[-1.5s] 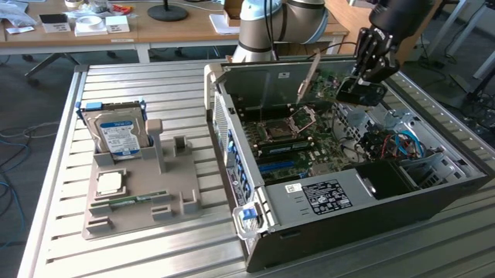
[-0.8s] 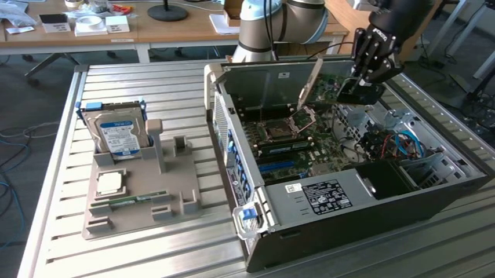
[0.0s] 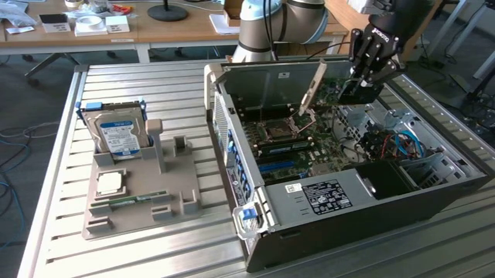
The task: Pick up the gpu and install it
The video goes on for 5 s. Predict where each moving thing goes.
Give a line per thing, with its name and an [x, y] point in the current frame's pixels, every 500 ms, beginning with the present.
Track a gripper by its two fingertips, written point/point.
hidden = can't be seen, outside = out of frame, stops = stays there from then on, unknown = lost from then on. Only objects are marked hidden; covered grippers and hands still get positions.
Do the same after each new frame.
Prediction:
graphics card: [340, 91] [339, 93] [338, 94] [337, 96] [336, 97] [334, 99] [332, 102] [330, 103] [329, 104] stops
gripper: [351, 87]/[355, 93] [351, 88]/[356, 93] [351, 89]/[356, 95] [351, 91]/[356, 97] [346, 93]/[351, 99] [343, 96]/[348, 101] [341, 98]/[346, 104] [341, 98]/[346, 104] [340, 100]/[345, 105] stops

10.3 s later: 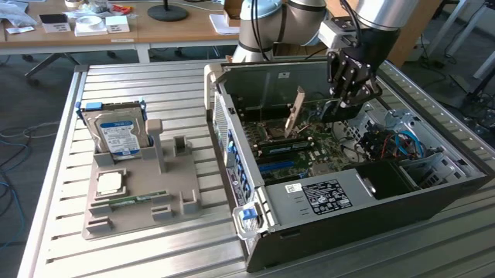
graphics card: [322, 112] [321, 113] [321, 114] [319, 115] [319, 116] [319, 117] [319, 117] [318, 118] [316, 118] stops
gripper: [332, 107]/[337, 113] [332, 108]/[336, 114] [331, 109]/[335, 114] [330, 110]/[334, 116] [329, 111]/[334, 117] [329, 111]/[333, 117] [328, 112]/[333, 117] [328, 112]/[333, 117] stops

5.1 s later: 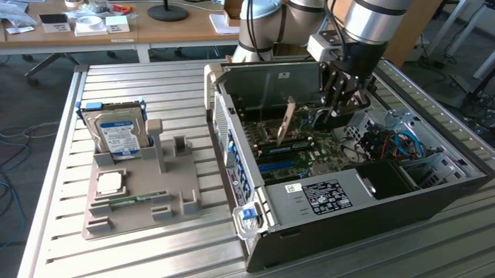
graphics card: [314, 120] [310, 124] [306, 128] [302, 131] [298, 135] [296, 137] [294, 139] [292, 140] [292, 142] stops
gripper: [325, 115]/[329, 121] [320, 119]/[324, 124] [317, 121]/[321, 127] [314, 124]/[318, 130] [311, 127]/[315, 133] [305, 132]/[309, 137] [304, 133]/[307, 139] [301, 134]/[305, 140] [301, 136]/[305, 142] stops

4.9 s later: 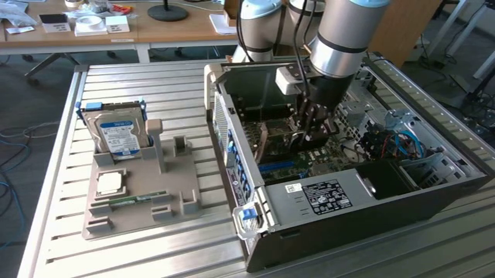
graphics card: [291, 144] [288, 144] [287, 145] [285, 145] [284, 146] [283, 146] [282, 147] stops
gripper: [300, 138]/[304, 144] [298, 139]/[301, 145] [296, 139]/[300, 145] [295, 140]/[298, 146] [293, 141]/[296, 147] [292, 142]/[295, 148] stops

